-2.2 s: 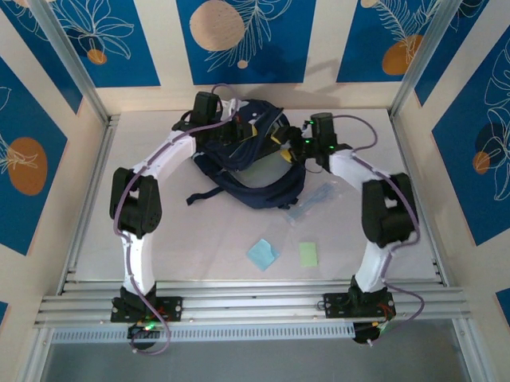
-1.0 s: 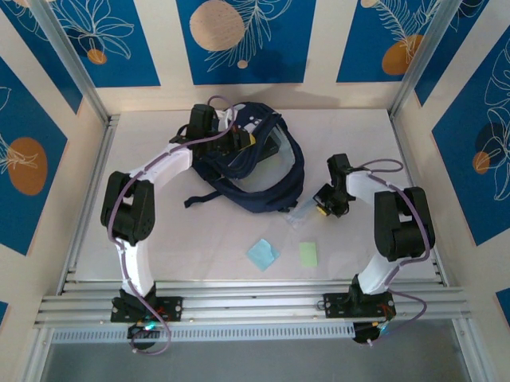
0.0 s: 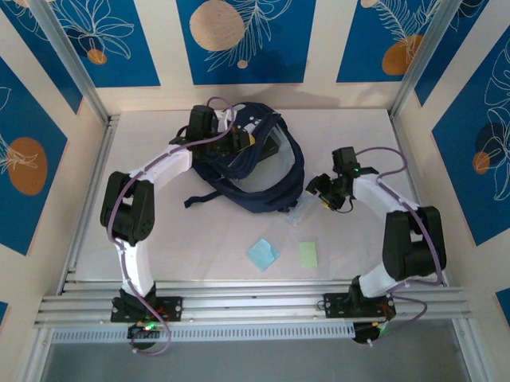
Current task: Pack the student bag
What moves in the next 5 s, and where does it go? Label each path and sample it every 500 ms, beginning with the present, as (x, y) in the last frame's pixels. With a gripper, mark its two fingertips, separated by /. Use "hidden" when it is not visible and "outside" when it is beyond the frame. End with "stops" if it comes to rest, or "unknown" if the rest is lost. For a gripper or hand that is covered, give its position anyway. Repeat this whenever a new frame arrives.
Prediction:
navy blue backpack: (247, 158) (240, 158) (234, 157) (229, 157) (229, 157) (232, 160) (238, 164) (243, 168) stops
left gripper: (254, 139)/(253, 143) (246, 138)/(245, 142) (238, 137)/(237, 141) (232, 136)/(230, 140) (232, 136)/(230, 140) (237, 138)/(236, 142) (246, 140)/(244, 144) (255, 143)/(253, 147) (256, 145)/(253, 151) (251, 147)/(246, 156) (234, 169)/(230, 177)
right gripper: (306, 191)/(323, 205) (301, 193)/(321, 205) (296, 195)/(320, 206) (293, 196)/(318, 205) (298, 195)/(313, 201) (293, 187)/(303, 192) (281, 176)/(289, 181) (270, 164)/(275, 170) (268, 165)/(275, 173) (271, 176)/(284, 187) (259, 188)/(274, 197)

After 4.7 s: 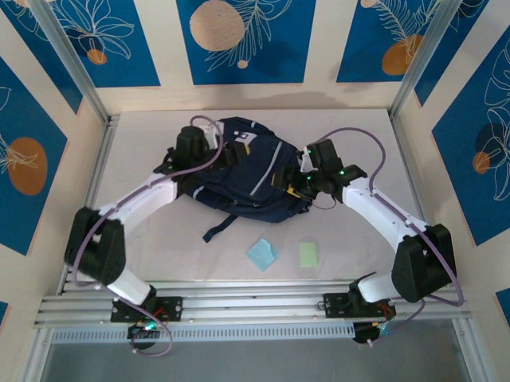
left gripper: (249, 148)/(243, 158) (224, 182)/(221, 190) (222, 183)/(219, 187) (224, 180)/(221, 184) (228, 180)/(226, 184) (231, 180)/(228, 184) (232, 179)/(230, 183) (234, 180)/(232, 184) (236, 180)/(233, 184) (234, 183)/(232, 187) (234, 184)/(231, 188)
right gripper: (273, 180)/(288, 192) (249, 193)/(265, 201) (232, 198)/(243, 205) (231, 202)/(239, 207) (235, 202)/(240, 205) (241, 200)/(244, 203) (245, 198)/(249, 200) (250, 194)/(253, 198) (254, 190)/(257, 195) (253, 197)/(257, 201) (252, 203)/(256, 206)

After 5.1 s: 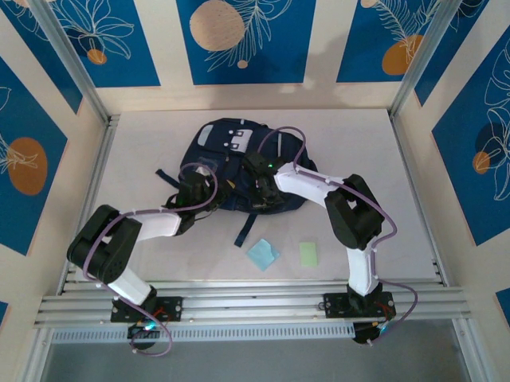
navy blue backpack: (247, 166) (245, 160) (247, 157) (241, 160) (241, 159) (238, 157) (229, 154) stops
left gripper: (233, 185)/(231, 189) (226, 174)/(224, 178) (224, 163)/(222, 169) (224, 172)/(220, 180) (227, 182)/(224, 187) (218, 174)/(215, 180) (201, 161)/(198, 172) (199, 184)/(195, 193) (196, 187)/(193, 195) (194, 191)/(191, 196) (193, 193)/(190, 197)
right gripper: (252, 204)/(256, 207) (263, 199)/(267, 202) (257, 188)/(261, 193) (234, 189)/(238, 195) (255, 187)/(259, 192) (277, 176)/(280, 180) (239, 183)/(242, 189) (232, 182)/(235, 187) (256, 172)/(259, 177) (280, 161)/(284, 166) (281, 161)/(284, 166)

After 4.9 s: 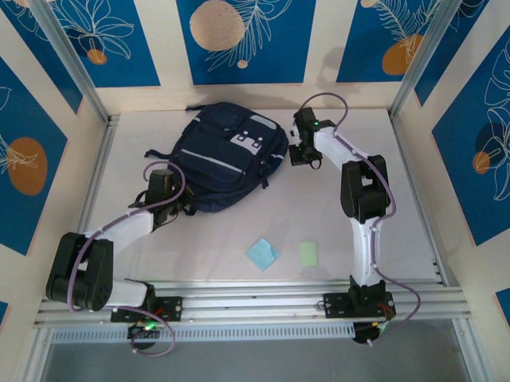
navy blue backpack: (226, 156) (226, 157) (226, 158) (227, 157) (227, 157) (225, 156) (224, 155) (223, 155) (226, 157) (237, 169) (241, 172)
left gripper: (192, 193)/(190, 197) (195, 194)/(193, 198) (198, 194)/(195, 198) (202, 191)/(200, 196) (215, 189)/(213, 196) (241, 191)/(239, 200) (249, 179)/(248, 184) (242, 186)/(240, 190) (232, 188)/(230, 193) (250, 185)/(248, 191) (271, 187)/(269, 193)
right gripper: (290, 160)/(293, 165) (250, 164)/(255, 170) (231, 173)/(243, 178) (229, 182)/(234, 187) (241, 170)/(249, 176) (244, 161)/(250, 171) (246, 164)/(250, 170) (247, 165)/(250, 171) (248, 164)/(250, 170) (268, 151)/(271, 156) (281, 178)/(300, 193)

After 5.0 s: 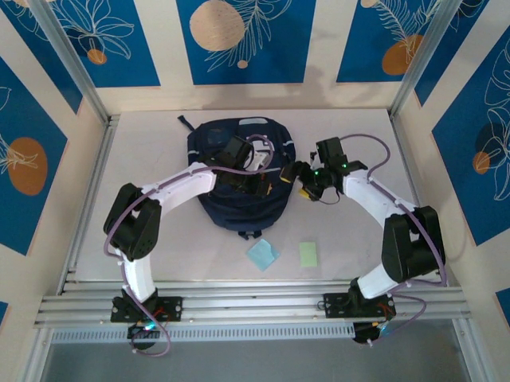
navy blue backpack: (241, 172) (240, 171) (240, 166) (240, 160) (241, 159) (240, 158) (237, 162) stops
blue sticky note pad: (263, 255) (263, 255) (263, 255) (263, 255) (263, 255) (263, 255) (263, 255) (263, 255) (263, 254) (263, 254) (268, 245)
left gripper: (271, 187)/(269, 193) (269, 190)/(266, 196) (248, 187)/(246, 192) (227, 183)/(225, 188) (219, 181)/(216, 186) (214, 178)/(212, 183) (206, 177)/(205, 185) (210, 176)/(209, 186) (213, 175)/(211, 187) (213, 175)/(212, 187) (222, 171)/(220, 182)
right gripper: (281, 178)/(300, 193) (270, 185)/(278, 194) (272, 172)/(277, 179) (273, 158)/(275, 164) (275, 154)/(276, 160) (270, 158)/(273, 163) (255, 185)/(265, 187) (250, 232)/(263, 226) (247, 269)/(262, 257) (250, 265)/(260, 258) (257, 252)/(262, 248)

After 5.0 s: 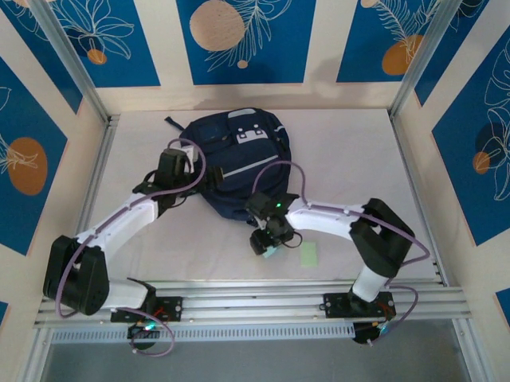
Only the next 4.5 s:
blue sticky note pad: (268, 245) (310, 198) (317, 182) (290, 177) (262, 171) (255, 169) (250, 163) stops
left gripper: (222, 171)/(220, 182) (257, 180)/(251, 193) (257, 178)/(253, 186) (256, 166)/(253, 173) (255, 154)/(253, 159) (255, 152)/(253, 158) stops
right gripper: (257, 252)/(262, 248) (296, 196)/(302, 197) (308, 178)/(312, 181) (285, 166)/(296, 177) (262, 154)/(279, 173) (260, 165)/(265, 173) (250, 161)/(257, 167) (262, 171)/(284, 181) (292, 240)/(324, 250) (293, 254)/(317, 257)

